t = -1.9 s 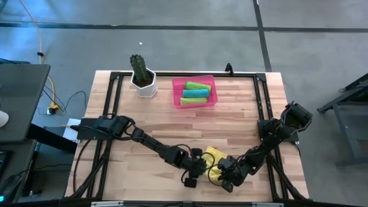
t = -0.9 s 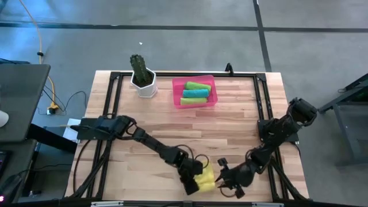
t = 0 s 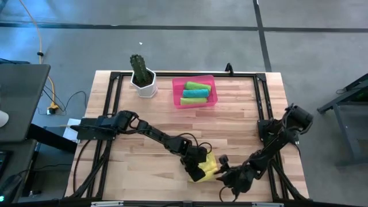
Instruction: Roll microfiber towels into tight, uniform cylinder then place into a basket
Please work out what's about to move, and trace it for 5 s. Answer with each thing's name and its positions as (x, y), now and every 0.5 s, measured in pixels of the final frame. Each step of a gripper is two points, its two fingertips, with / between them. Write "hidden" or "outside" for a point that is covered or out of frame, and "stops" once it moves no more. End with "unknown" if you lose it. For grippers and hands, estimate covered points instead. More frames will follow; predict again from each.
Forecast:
robot's left gripper: (197, 178)/(197, 178) (197, 178)/(197, 178) (197, 178)/(197, 179) (197, 181)/(198, 182) (198, 178)/(199, 179) (200, 166)/(201, 168) (189, 151)/(189, 155) (193, 172)/(193, 179) (199, 184)/(197, 192) (196, 178)/(194, 185) (196, 173)/(194, 180)
robot's right gripper: (215, 179)/(214, 175) (214, 176)/(212, 172) (214, 177)/(211, 168) (213, 171)/(212, 168) (215, 174)/(215, 174) (215, 175)/(215, 174) (215, 174)/(215, 174) (213, 173)/(213, 172) stops

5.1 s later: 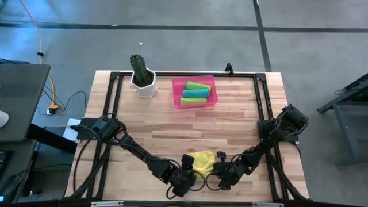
yellow microfiber towel: (201, 165) (202, 165) (202, 165) (203, 165) (202, 167) (200, 169) (198, 170) (196, 169) (195, 167) (193, 164) (193, 159)
robot's left gripper: (195, 171)/(193, 178) (194, 169)/(192, 175) (192, 175)/(192, 176) (193, 176)/(193, 177) (195, 179)/(195, 179) (194, 181)/(194, 181) (194, 182)/(194, 182) (192, 183)/(192, 183) (186, 169)/(186, 170) (185, 169)/(185, 171) (183, 167)/(184, 170)
robot's right gripper: (211, 172)/(211, 172) (211, 172)/(211, 172) (212, 177)/(211, 172) (215, 182)/(213, 177) (217, 183)/(215, 178) (211, 176)/(210, 171) (207, 173)/(205, 168) (207, 171)/(207, 170) (206, 173)/(206, 173) (204, 172)/(204, 172) (204, 165)/(204, 165)

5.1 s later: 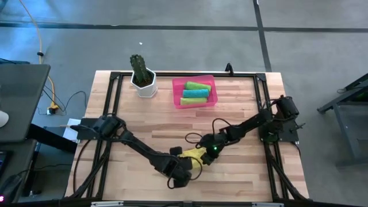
robot's left gripper: (184, 166)/(184, 169) (183, 168)/(183, 169) (183, 167)/(183, 168) (183, 167)/(183, 168) (183, 167)/(183, 168) (183, 167)/(183, 168) (184, 169)/(184, 171) (179, 161)/(179, 166) (184, 162)/(184, 168) (184, 161)/(184, 166) (186, 153)/(186, 158)
robot's right gripper: (204, 164)/(204, 163) (202, 162)/(202, 160) (207, 174)/(204, 169) (204, 167)/(202, 162) (201, 160)/(199, 154) (200, 159)/(197, 153) (201, 158)/(200, 155) (202, 160)/(202, 160) stops

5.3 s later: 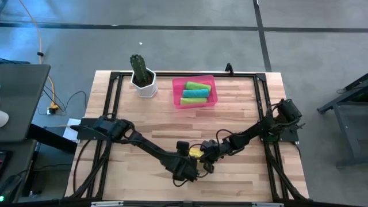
yellow microfiber towel: (195, 155) (201, 162) (204, 166) (205, 170) (206, 170) (205, 169) (206, 166) (207, 166) (206, 166) (205, 168) (204, 169)
robot's left gripper: (185, 155)/(184, 160) (182, 166)/(182, 167) (189, 178)/(189, 178) (193, 174)/(193, 174) (195, 177)/(195, 177) (193, 170)/(193, 173) (191, 166)/(190, 169) (195, 163)/(194, 167) (193, 164)/(192, 169) (189, 173)/(188, 177) (192, 170)/(192, 174)
robot's right gripper: (202, 162)/(203, 162) (208, 163)/(207, 158) (213, 173)/(211, 167) (213, 178)/(211, 172) (212, 175)/(212, 171) (212, 172)/(212, 172) (212, 167)/(213, 166) (212, 166)/(212, 166) (212, 166)/(212, 166) (214, 173)/(213, 168) (209, 175)/(207, 170)

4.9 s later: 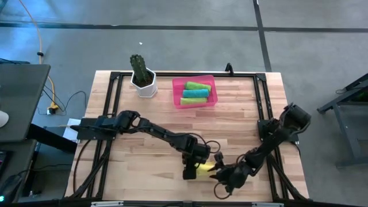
yellow microfiber towel: (204, 169) (203, 169) (202, 170) (202, 171) (202, 171) (202, 172) (200, 170) (198, 167) (197, 165) stops
robot's left gripper: (192, 170)/(192, 174) (192, 171)/(192, 174) (192, 171)/(192, 174) (189, 176)/(189, 179) (191, 176)/(190, 179) (191, 177)/(189, 181) (176, 168)/(175, 173) (180, 169)/(180, 173) (188, 162)/(187, 168) (190, 160)/(188, 168) (190, 156)/(190, 162)
robot's right gripper: (209, 177)/(208, 172) (207, 174)/(205, 167) (208, 174)/(207, 164) (209, 175)/(209, 171) (211, 175)/(211, 174) (211, 175)/(211, 174) (209, 172)/(209, 172) (205, 170)/(205, 169) (203, 167)/(203, 166) stops

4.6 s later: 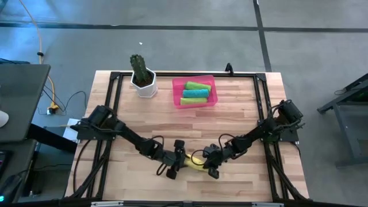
yellow microfiber towel: (196, 163) (196, 163) (198, 163) (198, 162) (197, 161) (197, 160) (198, 160) (199, 146) (197, 105) (196, 97) (196, 96)
robot's left gripper: (190, 159)/(188, 166) (190, 158)/(189, 164) (187, 163)/(187, 165) (188, 162)/(188, 163) (188, 161)/(188, 162) (189, 162)/(190, 163) (191, 163)/(191, 164) (185, 153)/(185, 156) (185, 146)/(185, 149) (186, 140)/(186, 143) (187, 139)/(186, 142)
robot's right gripper: (203, 167)/(203, 166) (203, 167)/(203, 166) (205, 166)/(203, 159) (204, 169)/(203, 162) (200, 166)/(200, 159) (199, 164)/(199, 155) (200, 162)/(200, 159) (201, 150)/(201, 149) (200, 103)/(200, 102) (200, 97)/(200, 96) (200, 97)/(201, 95)

